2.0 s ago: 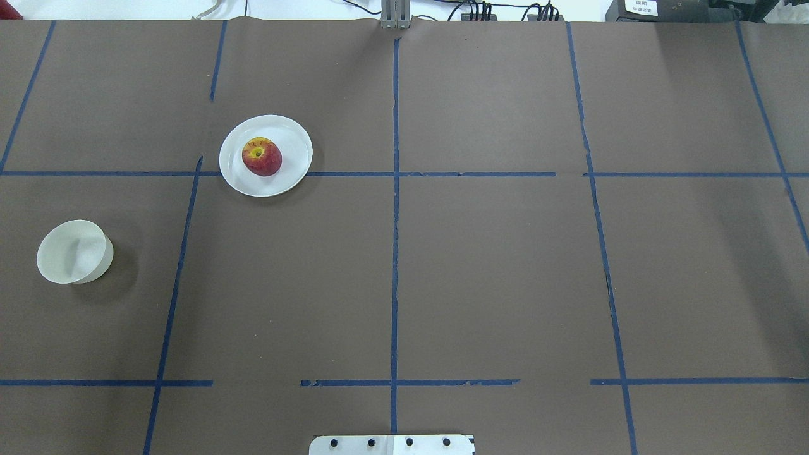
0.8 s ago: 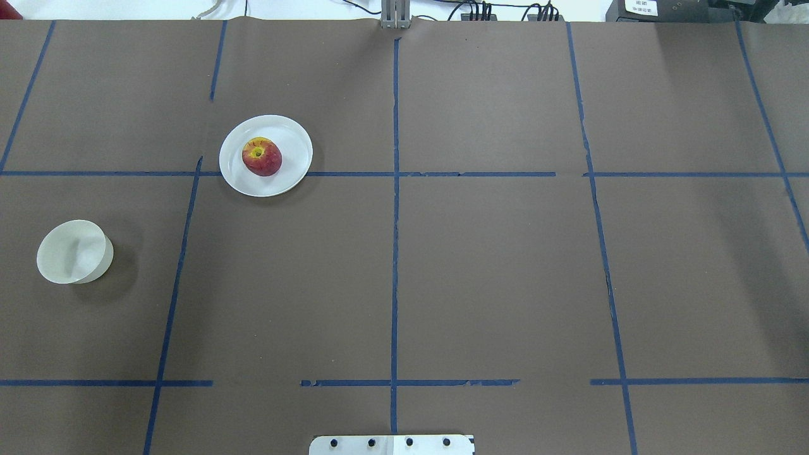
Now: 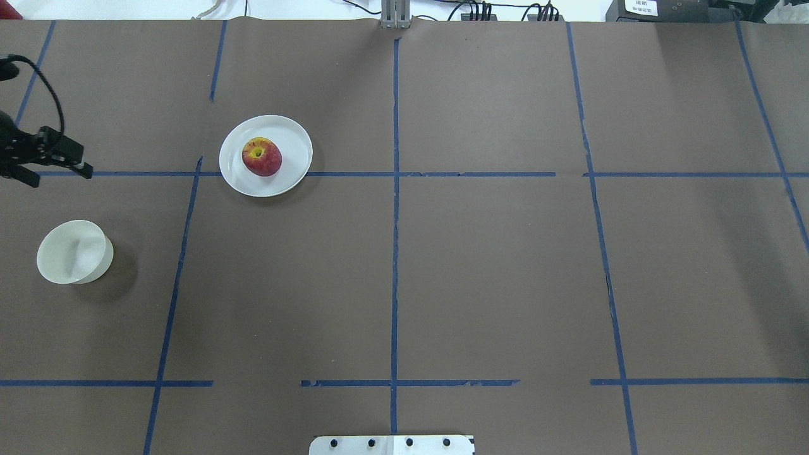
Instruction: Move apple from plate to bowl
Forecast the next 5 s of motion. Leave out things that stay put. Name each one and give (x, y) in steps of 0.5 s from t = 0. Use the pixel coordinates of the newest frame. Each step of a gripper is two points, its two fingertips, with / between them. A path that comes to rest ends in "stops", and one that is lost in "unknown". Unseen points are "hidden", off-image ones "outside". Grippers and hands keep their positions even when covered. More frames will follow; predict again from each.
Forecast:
red and yellow apple: (262, 157) (262, 157) (262, 157) (262, 157) (262, 157) (262, 157) (245, 159) (186, 168) (122, 185) (51, 217) (34, 228)
robot's left gripper: (45, 180)/(94, 173) (173, 163)/(219, 151) (221, 158)/(265, 143) (237, 163)/(279, 148) (239, 165)/(280, 151) (242, 168)/(281, 155) (247, 163)/(278, 153) (198, 152)/(234, 142) (88, 202)/(128, 196) (17, 229)/(60, 225) (20, 234)/(61, 229)

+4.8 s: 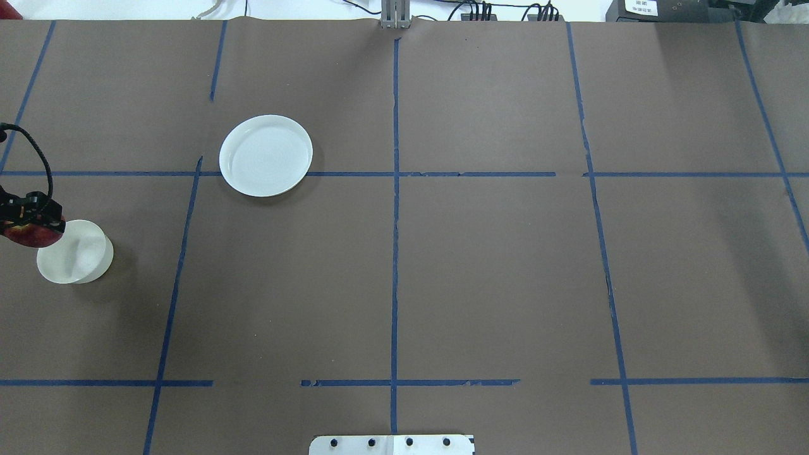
red and yellow apple: (33, 227) (39, 231) (57, 242) (63, 247) (68, 252) (73, 257) stops
robot's left gripper: (18, 233)/(60, 228) (23, 235)/(63, 231) (43, 249)/(82, 244) (52, 262)/(91, 258) (58, 262)/(96, 258) (59, 261)/(97, 257) (59, 261)/(97, 257) (57, 260)/(97, 256) (45, 260)/(96, 255) outside/(41, 231) outside

